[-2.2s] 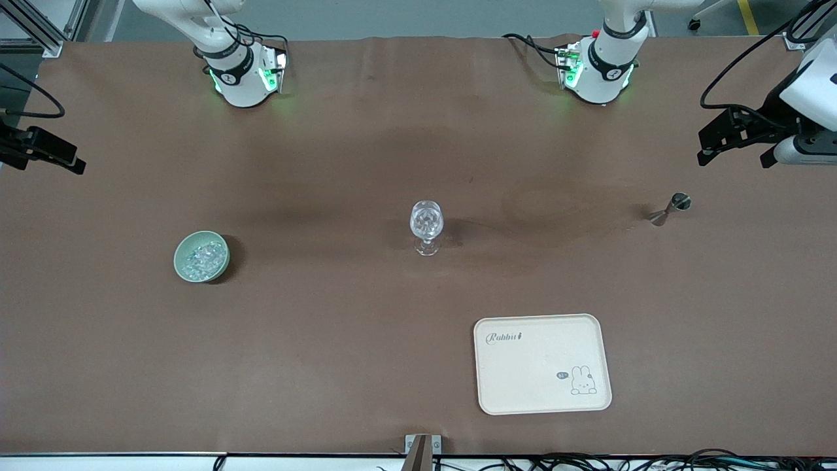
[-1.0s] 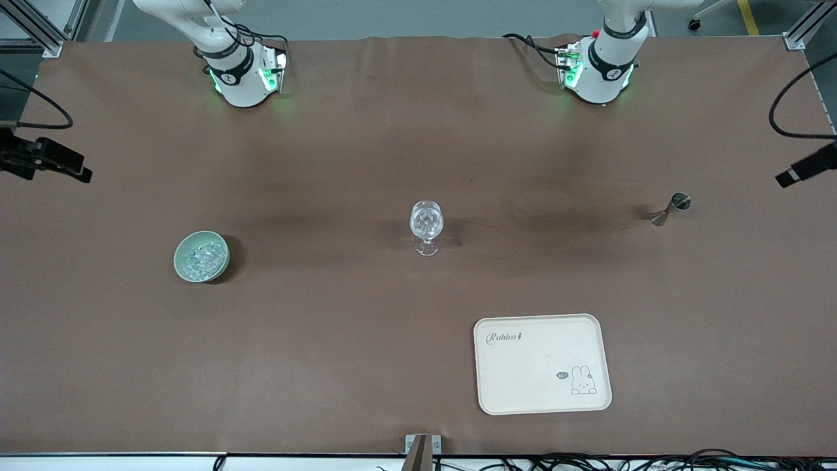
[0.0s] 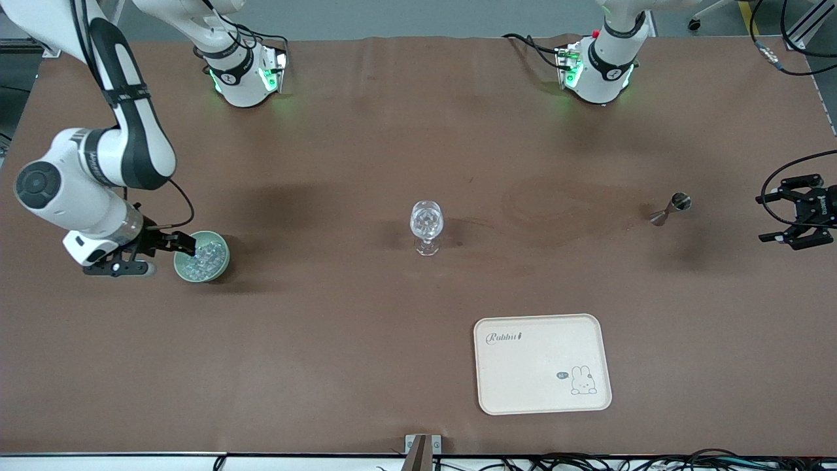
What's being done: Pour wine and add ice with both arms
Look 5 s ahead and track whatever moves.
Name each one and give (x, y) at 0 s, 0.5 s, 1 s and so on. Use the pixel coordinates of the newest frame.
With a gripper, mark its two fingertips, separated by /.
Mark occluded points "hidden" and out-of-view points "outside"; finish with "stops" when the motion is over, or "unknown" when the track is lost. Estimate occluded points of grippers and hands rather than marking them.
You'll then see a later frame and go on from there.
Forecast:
robot's left gripper: (761, 238)/(757, 203) (726, 225)/(721, 194) (711, 229)/(703, 198) (698, 224)/(688, 195) (672, 227)/(661, 201) (670, 225)/(661, 205) (671, 223)/(663, 205) (670, 219)/(661, 202) (667, 216)/(663, 209) (676, 215)/(672, 208) (663, 210)/(661, 201)
robot's right gripper: (154, 253)/(191, 252) (170, 259)/(205, 258) (183, 262)/(208, 261) (187, 262)/(208, 261) (189, 260)/(209, 259) (191, 260)/(207, 259) (192, 259)/(207, 258) (193, 259)/(207, 258) (194, 260)/(204, 259) (176, 258)/(186, 258) (110, 216)/(124, 217)

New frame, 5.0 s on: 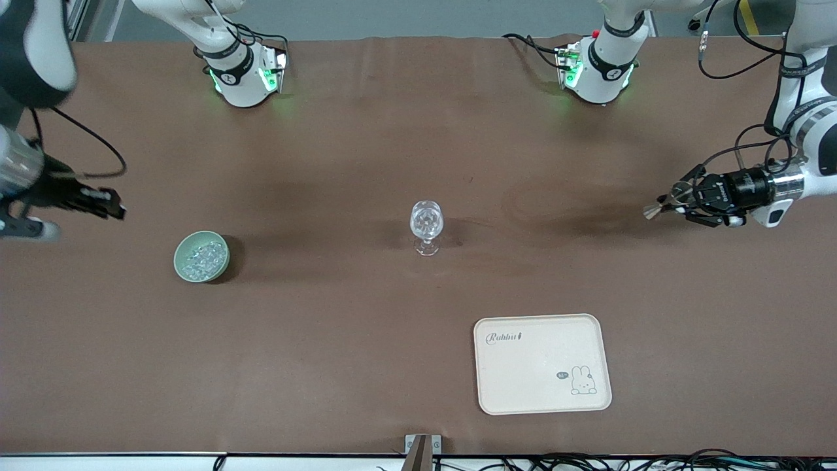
metal jigger: (667, 201) (621, 196) (574, 191) (506, 199) (470, 208) (446, 218) (445, 209) (443, 209) (440, 211) stops
robot's left gripper: (663, 210)/(661, 201) (627, 197)/(626, 188) (566, 199)/(566, 190) (496, 212)/(496, 203) (465, 227)/(465, 218) (453, 233)/(454, 225) (451, 221)/(454, 213) (452, 221)/(455, 213) (451, 228)/(453, 219) stops
robot's right gripper: (110, 216)/(124, 217) (74, 169)/(89, 170) (79, 171)/(94, 172) (81, 169)/(96, 170) (83, 168)/(97, 169) (77, 166)/(92, 167) stops

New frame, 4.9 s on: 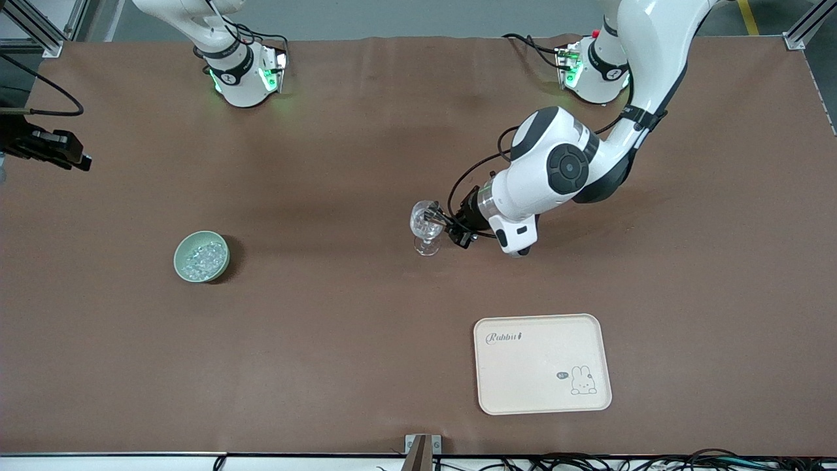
metal jigger: (438, 216) (438, 215) (438, 215) (449, 217) (493, 251) (556, 306) (569, 323) (570, 335) stops
robot's left gripper: (448, 230)/(451, 222) (447, 230)/(450, 222) (448, 231)/(451, 223) (446, 219)/(450, 211) (500, 268)/(500, 259) (554, 318)/(551, 309) (567, 334)/(562, 325) (568, 344)/(563, 336) (569, 348)/(560, 332) (595, 354)/(576, 319) (625, 333)/(615, 296)
robot's right gripper: (74, 165)/(89, 166) (73, 165)/(88, 166) (73, 165)/(88, 166) (83, 162)/(98, 162) (140, 151)/(155, 152) (297, 145)/(312, 145) (407, 177)/(419, 178) (420, 209)/(432, 210) stops

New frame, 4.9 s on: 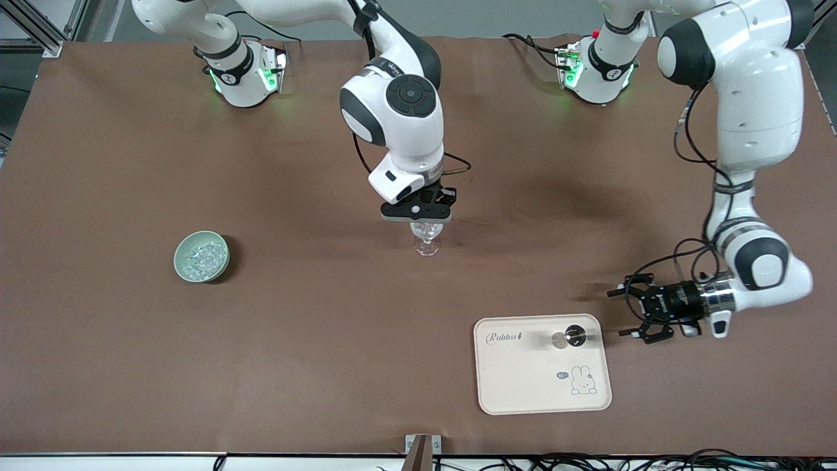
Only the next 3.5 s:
robot's left gripper: (619, 333)/(608, 297) (689, 339)/(673, 299) (767, 334)/(744, 293) (762, 263)/(786, 244) (757, 204)/(808, 202) (742, 144)/(807, 147) (729, 146)/(790, 151) (723, 160)/(782, 162)
robot's right gripper: (417, 215)/(432, 215) (408, 214)/(441, 215) (315, 235)/(362, 243) (164, 226)/(215, 242) (35, 174)/(89, 185) (26, 153)/(78, 165) stops

